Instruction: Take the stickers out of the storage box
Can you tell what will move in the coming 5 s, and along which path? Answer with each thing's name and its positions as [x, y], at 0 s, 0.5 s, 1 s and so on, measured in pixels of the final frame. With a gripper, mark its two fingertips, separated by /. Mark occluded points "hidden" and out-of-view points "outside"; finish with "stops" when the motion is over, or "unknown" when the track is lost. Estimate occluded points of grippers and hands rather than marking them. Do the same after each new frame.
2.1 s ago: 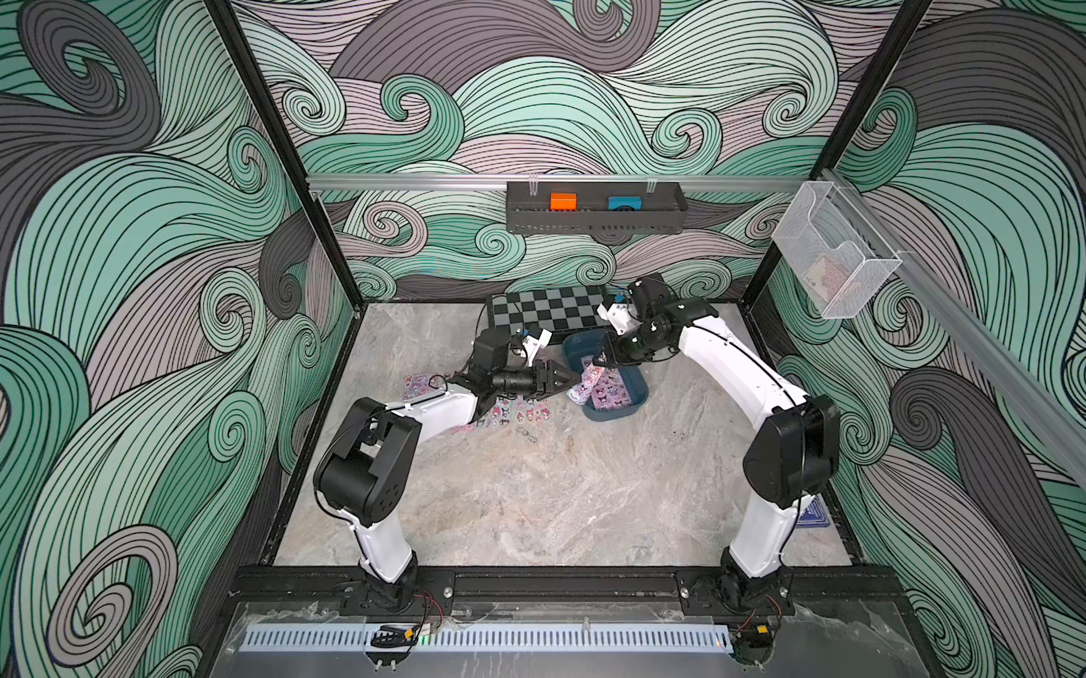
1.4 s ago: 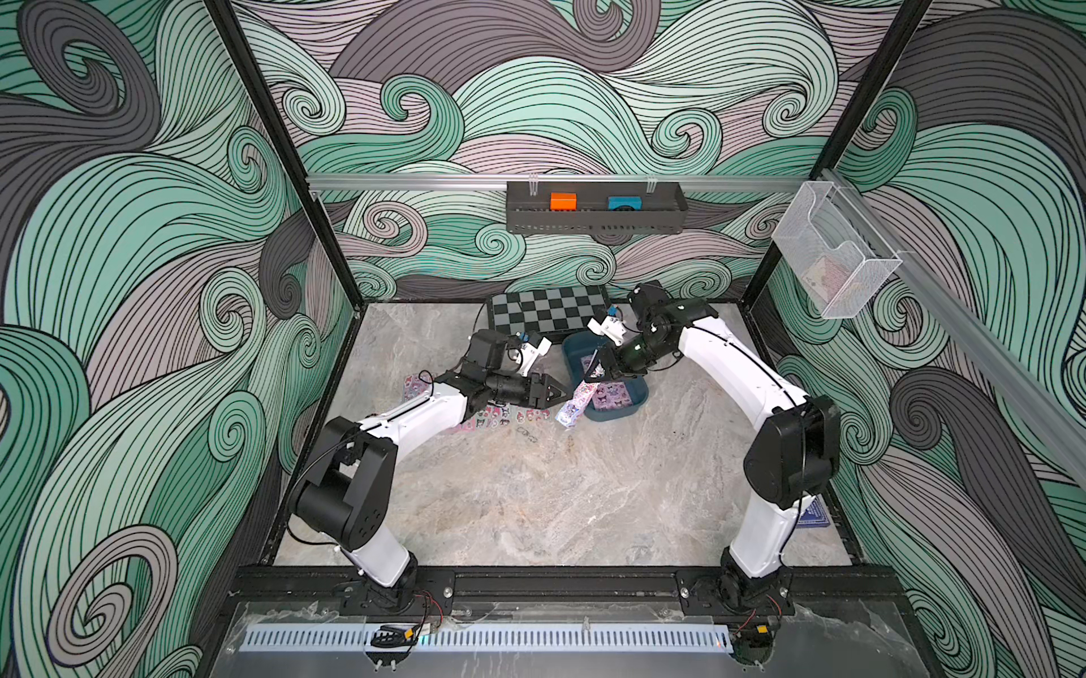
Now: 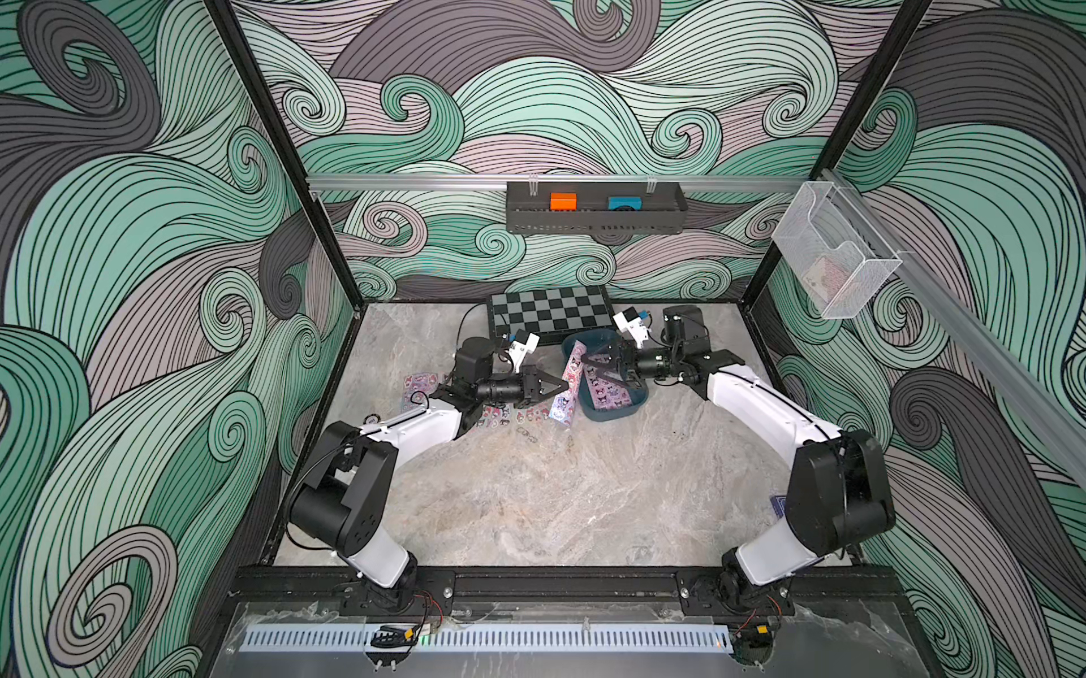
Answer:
pink and blue sticker sheet: [568, 381] [560, 361] [556, 371] [550, 376] [532, 407] [481, 477] stops
left gripper: [568, 383]/[567, 388] [562, 363]/[562, 368] [546, 371]/[545, 378] [533, 376]/[529, 385] [495, 393]/[491, 407] [453, 419]/[451, 437] [453, 419]/[451, 437] [458, 419]/[456, 437] [462, 418]/[459, 437] [467, 417]/[462, 436] [488, 411]/[483, 428]
right gripper: [582, 359]/[587, 375] [562, 354]/[567, 370] [556, 360]/[558, 367] [550, 375]/[552, 380] [527, 408]/[528, 414] [477, 477]/[479, 482] [486, 478]/[488, 483] [481, 474]/[487, 482] [503, 452]/[510, 462] [527, 429]/[535, 442] [575, 391]/[584, 405]

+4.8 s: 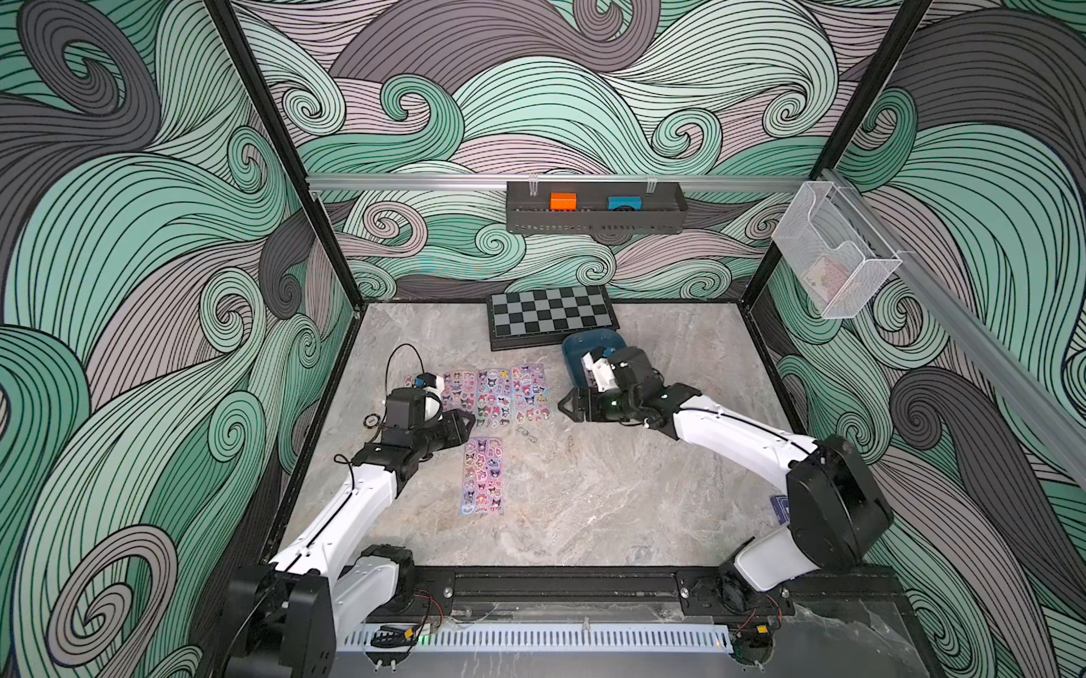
pink and purple sticker sheet: [606, 381] [606, 381] [606, 381] [606, 381] [606, 379] [608, 376] [611, 376] [614, 369] [605, 362] [589, 365] [586, 370]
left gripper: [475, 415]/[470, 434] [509, 407]/[503, 422] [523, 412]/[516, 425] [524, 412]/[518, 425] [525, 412]/[518, 426] [526, 414]/[520, 427] [528, 414]/[521, 427] [541, 381]/[534, 395] [556, 347]/[549, 362] stops
right gripper: [558, 403]/[567, 417] [594, 376]/[603, 389] [590, 376]/[599, 389] [591, 377]/[599, 390] [599, 380]/[604, 389] [605, 379]/[609, 384] [610, 378]/[614, 383] [618, 379]/[622, 385] [609, 375]/[612, 380] [590, 376]/[594, 381] [587, 378]/[591, 383]

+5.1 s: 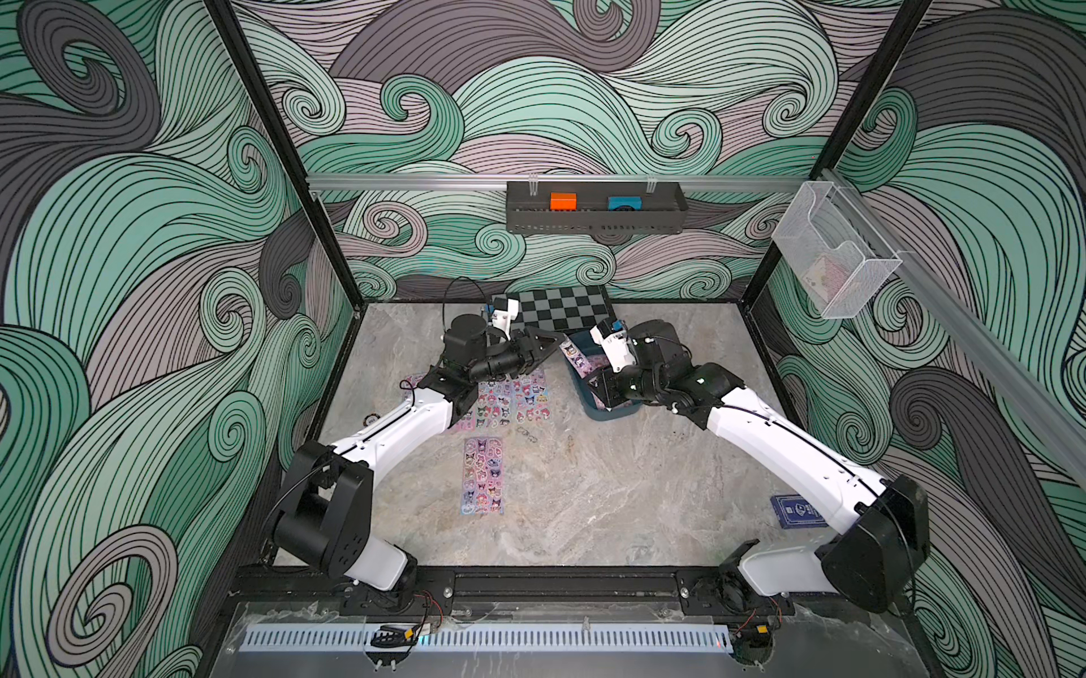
pink and purple sticker sheet: [585, 371] [570, 371] [565, 371] [552, 367] [542, 364] [544, 364] [550, 370] [550, 374] [551, 376] [554, 383] [539, 432]
left gripper: [558, 342]/[551, 358] [557, 342]/[550, 358] [560, 346]/[557, 353] [549, 342]/[546, 348] [540, 339]/[538, 344] [543, 339]/[541, 344] [543, 343]/[541, 348] [542, 348]/[540, 353] [543, 351]/[540, 357] [534, 353]/[529, 364] [504, 353]/[495, 366]
right gripper: [587, 378]/[590, 383] [568, 380]/[572, 385] [562, 383]/[567, 390] [566, 375]/[572, 386] [569, 366]/[575, 381] [563, 356]/[568, 373] [556, 357]/[561, 368] [559, 371]/[561, 377] [563, 381]/[564, 386] [559, 391]/[561, 396] [544, 435]/[546, 440]

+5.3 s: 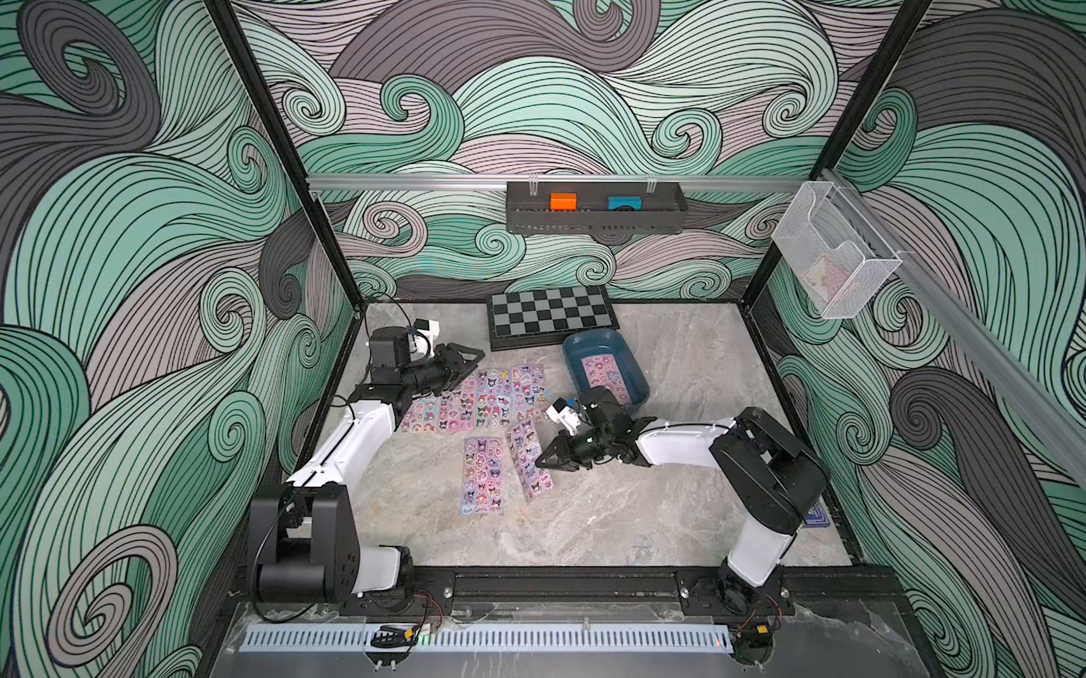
pink sticker sheet: [606, 381] [606, 381] [606, 381] [606, 381] [606, 381] [606, 381] hidden [633, 374] [650, 370] stops
teal storage box: [606, 373] [606, 373] [606, 373] [606, 373] [606, 373] [606, 373] [612, 371] [634, 364] [652, 359] stops
right gripper: [535, 461]/[538, 466] [544, 474]/[546, 479] [541, 474]/[543, 479] [536, 459]/[542, 468] [532, 430]/[539, 442] [528, 400]/[536, 417] [551, 380]/[558, 397] [574, 366]/[580, 382] [592, 351]/[599, 364] [621, 346]/[628, 359] [626, 348]/[633, 362]

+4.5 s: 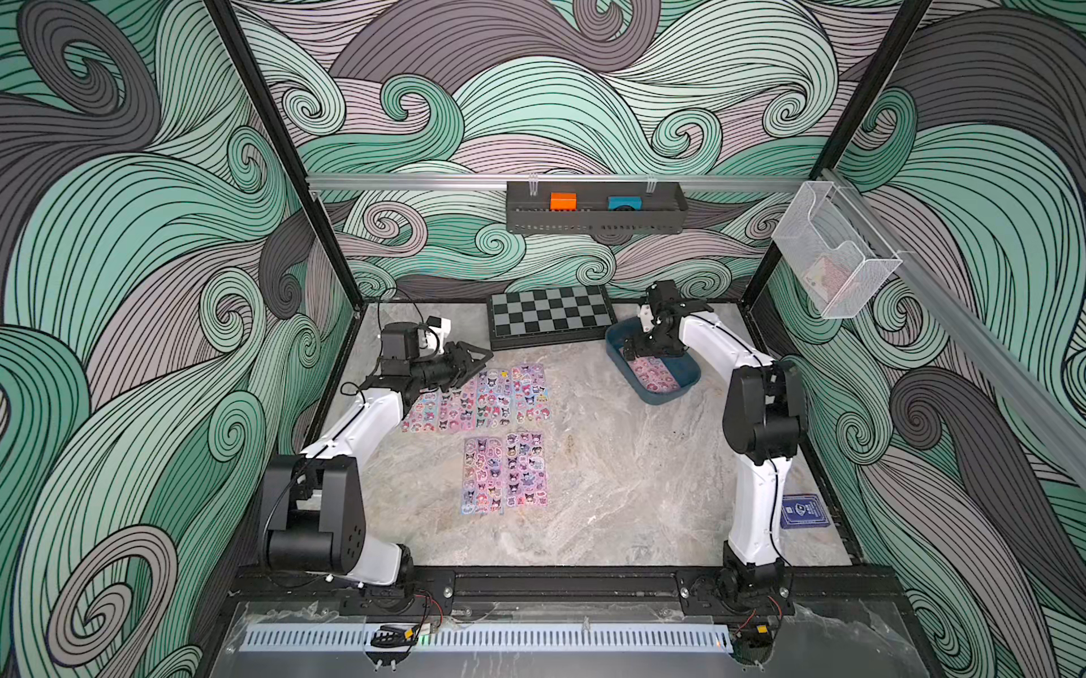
pink sticker sheet: [650, 370] [651, 370] [654, 370] [656, 367] [658, 363] [669, 359] [649, 362] [619, 376] [611, 381] [610, 381] [604, 369]
left gripper: [494, 353]/[484, 366] [497, 354]/[487, 368] [500, 356]/[490, 370] [503, 355]/[493, 368] [508, 356]/[498, 369] [531, 356]/[521, 370] [572, 368]/[561, 380] [602, 382]/[593, 393] [611, 386]/[604, 394] [614, 387]/[610, 393] [605, 377]/[602, 382]
right gripper: [621, 346]/[628, 359] [626, 348]/[633, 362] [634, 349]/[641, 363] [643, 349]/[647, 356] [649, 348]/[652, 353] [662, 338]/[666, 343] [642, 344]/[646, 349] [612, 359]/[615, 364] [604, 364]/[608, 370] [604, 364]/[611, 374] [601, 353]/[608, 363]

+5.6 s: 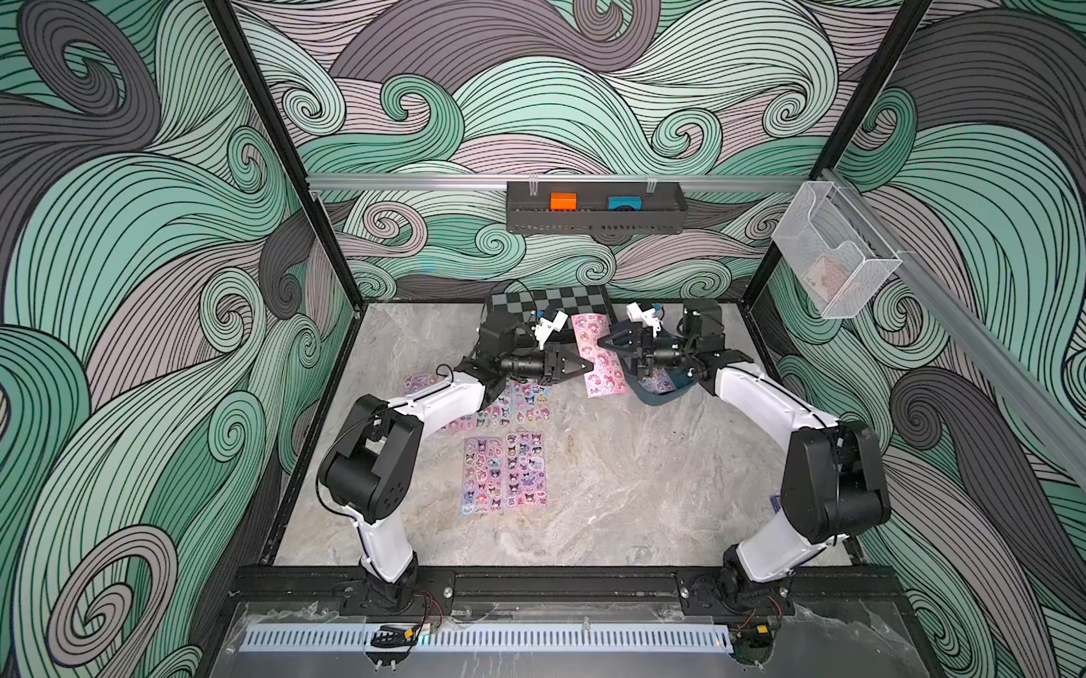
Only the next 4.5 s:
pink sticker sheet: [597, 354] [597, 360] [586, 370] [577, 386] [579, 394] [572, 391] stops
left gripper: [594, 364]/[592, 370] [590, 369]/[584, 377] [564, 372]/[556, 383] [531, 368]/[521, 381] [531, 366]/[521, 380] stops
right gripper: [597, 341]/[604, 351] [598, 352]/[602, 359] [586, 368]/[588, 373] [575, 386]/[576, 391] [581, 392]/[584, 397] [574, 386]/[581, 393] [575, 382]/[586, 390] [593, 360]/[605, 368] [619, 354]/[627, 366] [629, 353]/[635, 369]

